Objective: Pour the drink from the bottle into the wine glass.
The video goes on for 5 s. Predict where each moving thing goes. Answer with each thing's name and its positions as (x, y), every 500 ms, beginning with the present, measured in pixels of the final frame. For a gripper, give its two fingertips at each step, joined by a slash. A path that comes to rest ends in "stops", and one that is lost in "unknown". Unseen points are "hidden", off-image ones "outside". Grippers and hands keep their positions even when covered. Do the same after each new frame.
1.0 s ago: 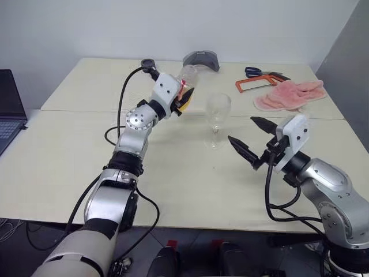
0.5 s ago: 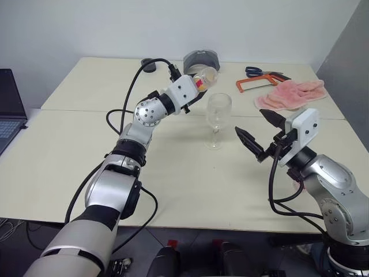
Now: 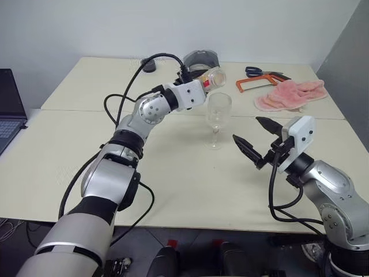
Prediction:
clear plastic juice bottle: (198, 82) (198, 78) (198, 76) (198, 74) (198, 73) (197, 71) stops
left gripper: (203, 92)/(201, 70) (202, 90)/(208, 70) (201, 87)/(207, 67) (201, 85)/(208, 65) (200, 84)/(208, 65) (198, 83)/(207, 64) (198, 83)/(207, 63) (198, 83)/(207, 64) (198, 81)/(208, 62) stops
right gripper: (232, 134)/(255, 117) (230, 137)/(253, 119) (229, 136)/(251, 119) (228, 137)/(251, 119) (226, 138)/(248, 120) stops

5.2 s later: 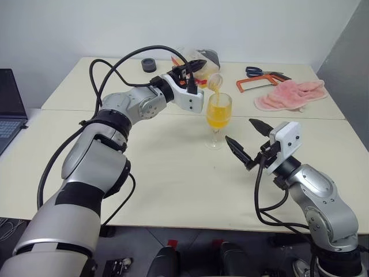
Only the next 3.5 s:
clear plastic juice bottle: (196, 68) (196, 66) (197, 66) (197, 70) (169, 85) (140, 101) (134, 111) (134, 110)
left gripper: (197, 80)/(207, 61) (197, 78)/(208, 59) (198, 78)/(208, 59) (199, 81)/(205, 60) (174, 87)/(167, 77) (147, 94)/(127, 96) (141, 104)/(119, 105) (146, 110)/(113, 110)
right gripper: (225, 136)/(248, 119) (225, 136)/(248, 119) (224, 136)/(248, 119) (224, 136)/(248, 119) (212, 138)/(234, 119) (199, 141)/(219, 120) (194, 144)/(213, 124) (197, 150)/(214, 130)

